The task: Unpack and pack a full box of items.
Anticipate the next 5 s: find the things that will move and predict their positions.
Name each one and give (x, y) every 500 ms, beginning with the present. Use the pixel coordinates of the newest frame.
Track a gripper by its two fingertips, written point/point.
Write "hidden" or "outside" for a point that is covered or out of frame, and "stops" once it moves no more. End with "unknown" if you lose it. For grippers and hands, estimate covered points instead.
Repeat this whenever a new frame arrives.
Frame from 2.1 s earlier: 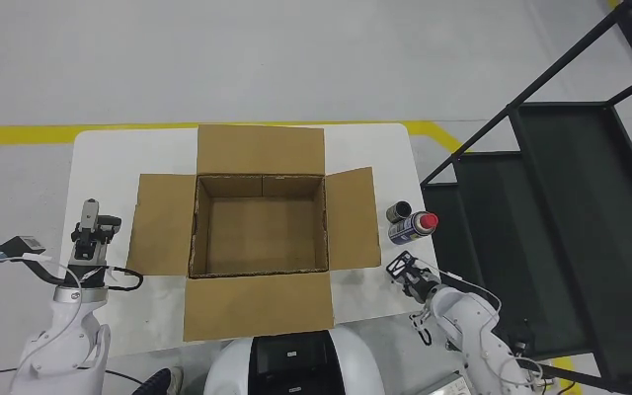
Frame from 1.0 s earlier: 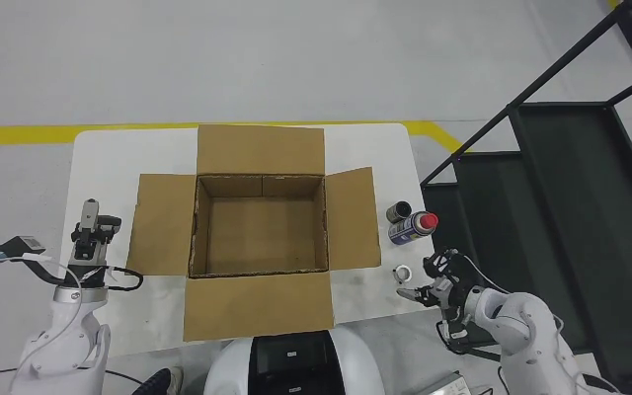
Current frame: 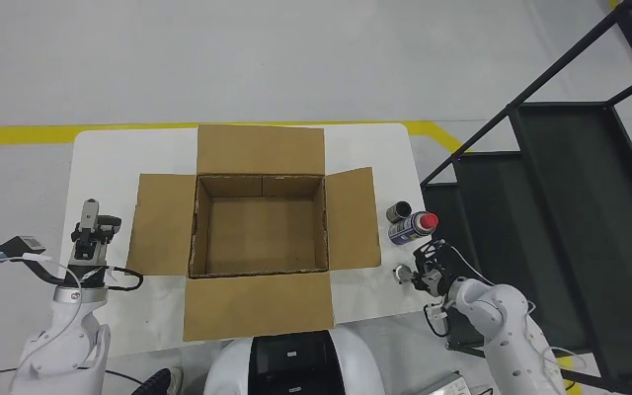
white tape roll: (402, 274) (402, 274) (402, 274) (405, 275) (397, 269) (367, 259) (345, 256) (325, 249) (299, 241) hidden hidden
robot's right gripper: (400, 273)/(417, 262) (399, 275)/(416, 264) (402, 272)/(409, 268) (406, 269)/(407, 269) (407, 263)/(408, 263) (359, 250)/(359, 249) (349, 247)/(349, 246) (330, 238)/(331, 237) (295, 231)/(296, 230) (294, 229)/(295, 228) (289, 224)/(289, 224)

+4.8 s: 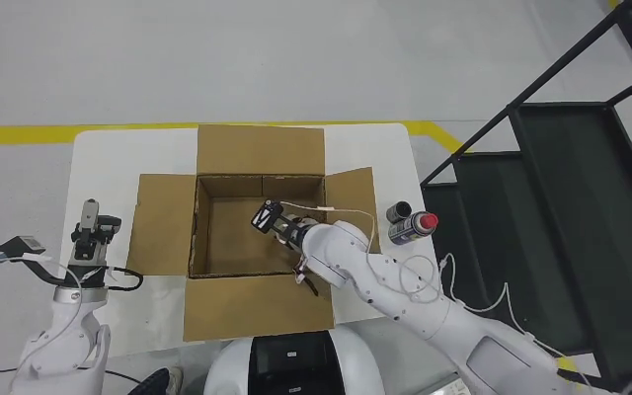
robot's right gripper: (288, 226)/(289, 226) (288, 226)/(288, 225) (276, 237)/(298, 210) (266, 246)/(305, 196) (325, 244)/(359, 186) (366, 235)/(404, 189) (372, 231)/(410, 186) (414, 227)/(458, 200) (409, 233)/(453, 210) (409, 231)/(453, 208) (411, 237)/(453, 211)

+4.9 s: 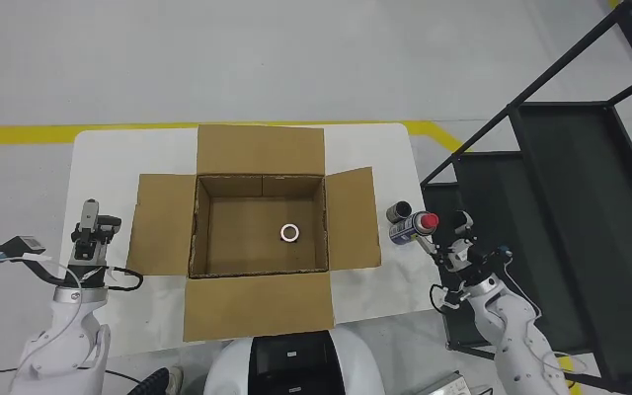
blue WD-40 spray can: (412, 227) (412, 227) (414, 227) (425, 225) (432, 222) (357, 237) (340, 234) (308, 230) (272, 225) (271, 221) (263, 221)
robot's right gripper: (414, 238)/(457, 210) (400, 234)/(441, 212) (396, 231)/(432, 212) (416, 226)/(435, 215) (433, 222)/(452, 198) (339, 252)/(348, 216) (329, 241)/(335, 211) (295, 228)/(303, 205) (258, 221)/(272, 209) (257, 217)/(272, 206) (246, 214)/(266, 211)

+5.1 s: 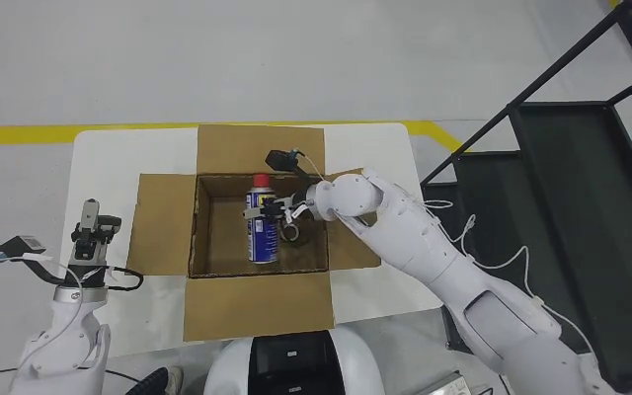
blue WD-40 spray can: (262, 221) (262, 229) (254, 232) (245, 234) (247, 235) (261, 233) stops
robot's right gripper: (245, 214)/(266, 212) (243, 224)/(266, 222) (234, 223)/(273, 218) (233, 223)/(278, 212) (321, 197)/(361, 189) (348, 193)/(394, 190) (379, 177)/(425, 182) (396, 178)/(441, 192) (385, 195)/(429, 206) (379, 200)/(422, 211) (386, 200)/(413, 206)

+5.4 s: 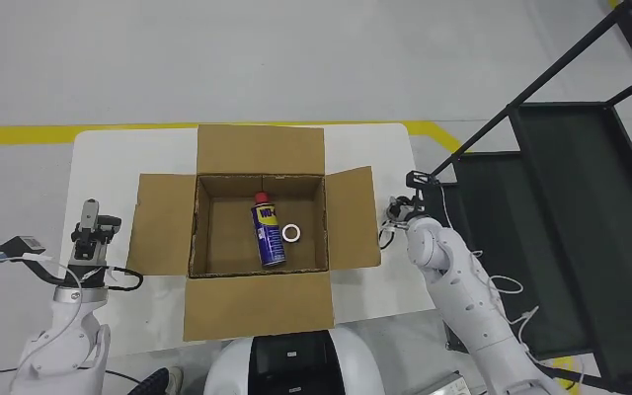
blue WD-40 spray can: (268, 231) (268, 231) (268, 231) (268, 231) (268, 231) (268, 231) (268, 231) (268, 231) (268, 231) (285, 229) (275, 232)
small dark cylinder: (399, 211) (381, 198) (363, 184) (320, 196) (300, 202) (278, 209) (254, 218) (231, 226) (231, 231) hidden (250, 257)
robot's left gripper: (107, 210)/(91, 203) (107, 210)/(91, 203) (107, 210)/(91, 203) (107, 210)/(91, 203) (107, 210)/(91, 203) (107, 210)/(91, 203) (107, 210)/(91, 203) (107, 210)/(91, 203) (107, 210)/(91, 203) (107, 210)/(91, 203) (87, 216)/(66, 213)
robot's right gripper: (389, 198)/(409, 202) (398, 178)/(419, 183) (385, 155)/(410, 153) (306, 198)/(328, 183) (304, 200)/(326, 184) (234, 223)/(249, 199) (212, 238)/(225, 214) (210, 233)/(222, 210) (208, 239)/(227, 205) (193, 256)/(227, 197) (229, 243)/(263, 193)

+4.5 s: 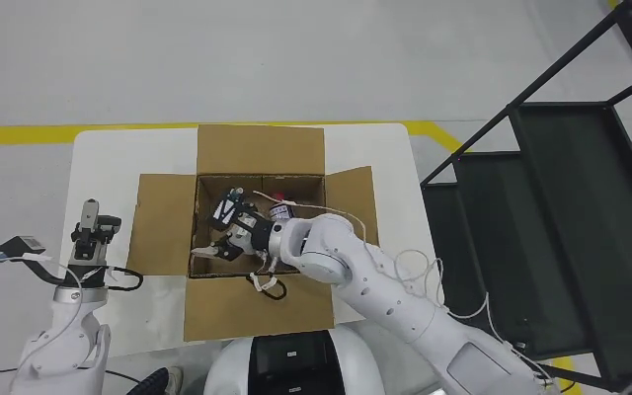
blue WD-40 spray can: (285, 229) (275, 232) (270, 234) stops
cardboard box flap: (162, 225) (162, 225) (162, 225) (162, 225) (162, 222) (169, 221) (203, 222) (216, 222) stops
cardboard box flap: (353, 219) (353, 219) (353, 219) (353, 219) (353, 219) (352, 219) (352, 218) (353, 219) (346, 218) (326, 217) (305, 221)
robot's left gripper: (107, 210)/(91, 203) (87, 216)/(66, 213) (50, 244)/(37, 243) (68, 241)/(63, 234) (133, 230)/(123, 226) (136, 238)/(78, 253) (203, 237)/(175, 235) (205, 237)/(187, 238) (204, 240)/(208, 251) (168, 231)/(133, 245) (120, 237)/(75, 254)
robot's right gripper: (193, 256)/(227, 197) (229, 243)/(263, 193) (243, 232)/(274, 189) (246, 227)/(270, 187) (305, 214)/(307, 185) (351, 176)/(362, 178) (371, 179)/(384, 186) (387, 187)/(396, 191) (367, 197)/(372, 201) (331, 204)/(331, 197) (269, 211)/(285, 208)

